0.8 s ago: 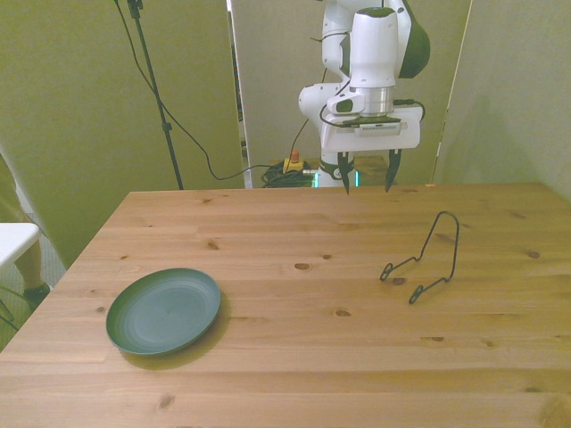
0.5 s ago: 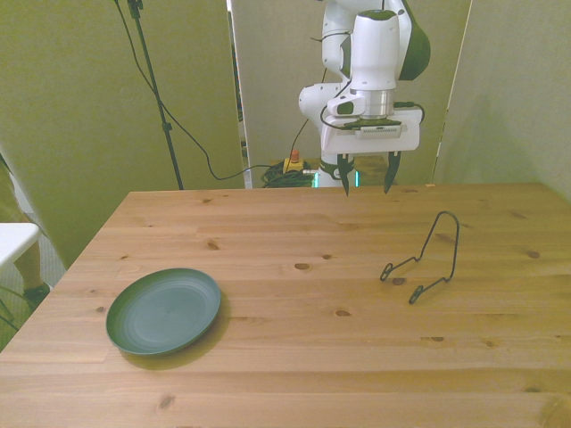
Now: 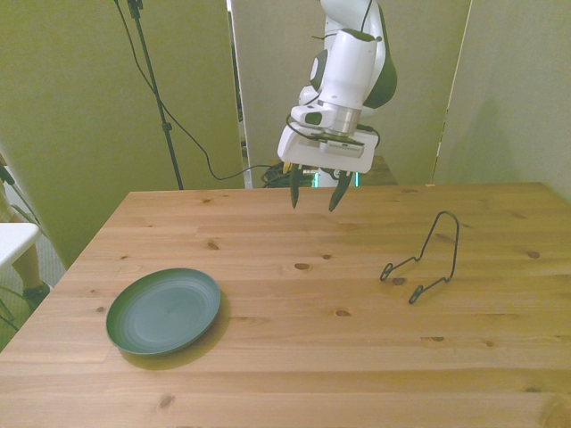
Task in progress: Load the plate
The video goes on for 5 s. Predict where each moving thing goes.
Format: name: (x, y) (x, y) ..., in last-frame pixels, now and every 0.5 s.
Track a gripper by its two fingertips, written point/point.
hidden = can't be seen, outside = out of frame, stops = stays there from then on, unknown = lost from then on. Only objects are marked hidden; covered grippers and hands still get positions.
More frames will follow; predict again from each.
green plate: (163, 311) (163, 311) (163, 311) (163, 311) (163, 311) (161, 313) (157, 315) (151, 320) (134, 312) (192, 267) (292, 225)
robot gripper: (294, 208)/(330, 211) (241, 228)/(279, 234) (196, 247)/(236, 255) (172, 260)/(214, 269) (164, 272)/(205, 278) (162, 279)/(200, 281) (161, 281)/(193, 281) (172, 288)/(188, 285) (178, 292)/(184, 290) (237, 246)/(241, 244) (330, 195)/(333, 193)

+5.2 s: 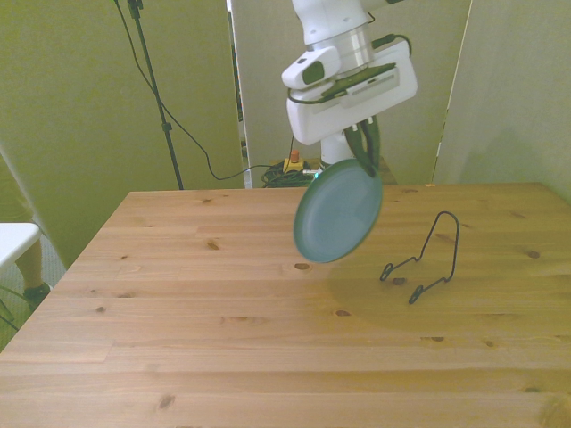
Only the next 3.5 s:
green plate: (338, 210) (410, 203) (421, 209) (432, 213) (438, 221) (440, 230) (438, 236) (433, 240)
robot gripper: (372, 177)/(376, 175) (439, 162)/(443, 160) (451, 169)/(454, 166) (457, 173)/(461, 171) (461, 181)/(464, 178) (463, 190)/(467, 188) (460, 198)/(465, 193) (453, 204)/(462, 196)

